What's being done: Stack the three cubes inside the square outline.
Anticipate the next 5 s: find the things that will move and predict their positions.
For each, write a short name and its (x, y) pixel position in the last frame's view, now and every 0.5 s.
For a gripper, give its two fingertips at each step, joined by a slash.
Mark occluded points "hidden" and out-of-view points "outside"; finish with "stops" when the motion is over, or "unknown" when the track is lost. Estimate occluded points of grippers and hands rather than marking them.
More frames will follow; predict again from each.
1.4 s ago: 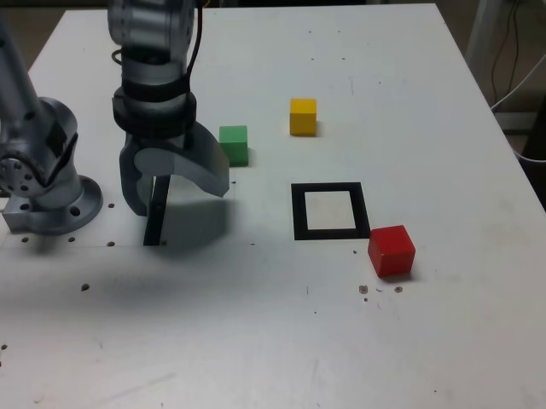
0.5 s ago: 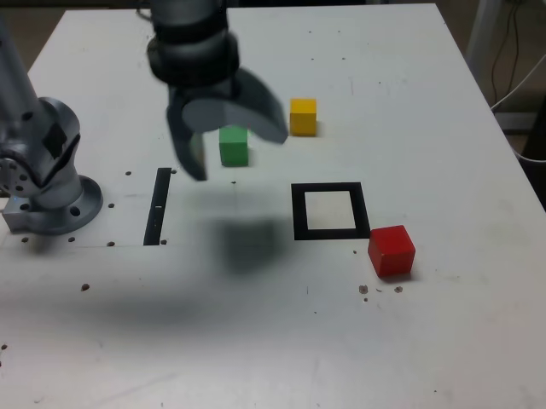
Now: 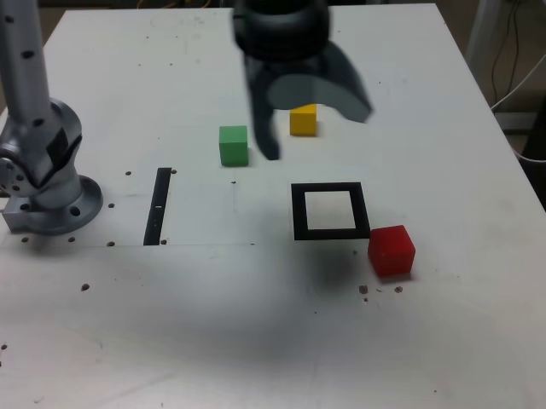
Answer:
red cube: (392, 251) (392, 251) (392, 251) (392, 251) (392, 251) (386, 250) (389, 246) (352, 206) (324, 186) (326, 194) (328, 199)
gripper: (361, 135)/(277, 143) (432, 198)/(344, 200) (423, 228)/(351, 229) (425, 244)/(359, 245) (424, 256)/(367, 257) (397, 260)/(366, 260) (401, 261)/(378, 262) (358, 204)/(336, 204) (327, 195)/(307, 195) (332, 203)/(311, 203) (352, 211)/(311, 210)

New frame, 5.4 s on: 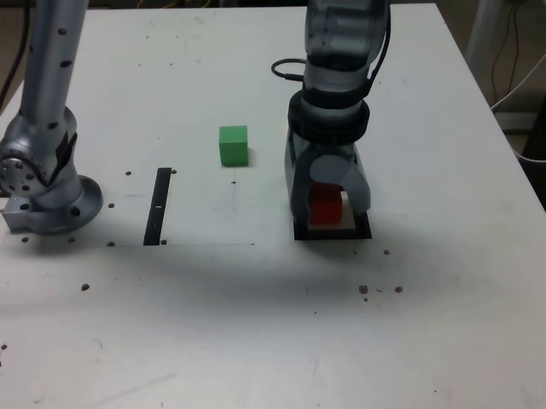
yellow cube: hidden hidden (303, 117) (303, 117) (303, 117) (303, 117) (303, 117) (303, 117) (306, 111) (308, 105) (311, 105)
gripper: (372, 211)/(306, 210) (371, 208)/(299, 207) (357, 146)/(283, 145) (355, 76)/(288, 72) (342, 99)/(280, 91) (337, 111)/(279, 104) (330, 124)/(278, 117) (322, 129)/(286, 125) (308, 127)/(290, 125) (298, 121)/(289, 120) (308, 119)/(297, 117)

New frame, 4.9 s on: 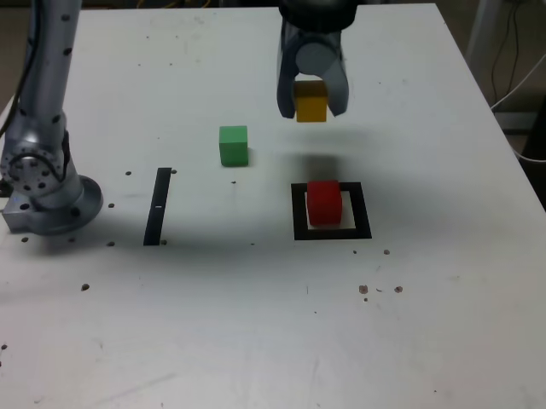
yellow cube: (311, 101) (311, 125) (311, 150) (312, 168) (317, 175) (323, 179) stops
gripper: (309, 112)/(298, 111) (293, 153)/(281, 151) (309, 165)/(296, 164) (309, 179)/(297, 178) (317, 186)/(305, 185) (358, 195)/(307, 190) (378, 195)/(302, 187) (337, 121)/(259, 120) (266, 113)/(198, 112) (271, 154)/(215, 146) (249, 154)/(221, 151)

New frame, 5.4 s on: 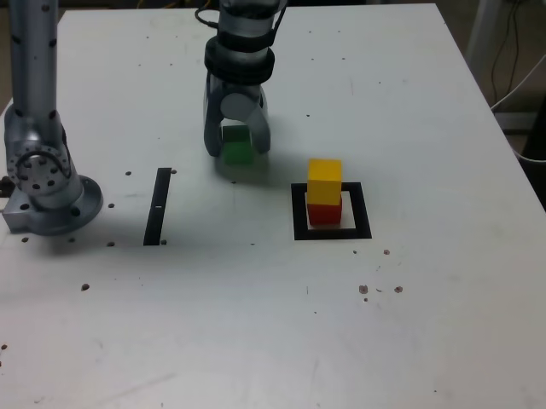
green cube: (237, 145) (235, 138) (257, 103) (288, 119) (309, 131) (314, 140) (319, 149) (323, 155) stops
gripper: (233, 150)/(223, 149) (233, 144)/(223, 143) (255, 111)/(245, 110) (295, 126)/(283, 125) (312, 139)/(300, 138) (314, 150)/(301, 149) (319, 157)/(306, 155) (343, 163)/(306, 157) (378, 164)/(300, 151) (371, 118)/(286, 112) (248, 109)/(163, 99)

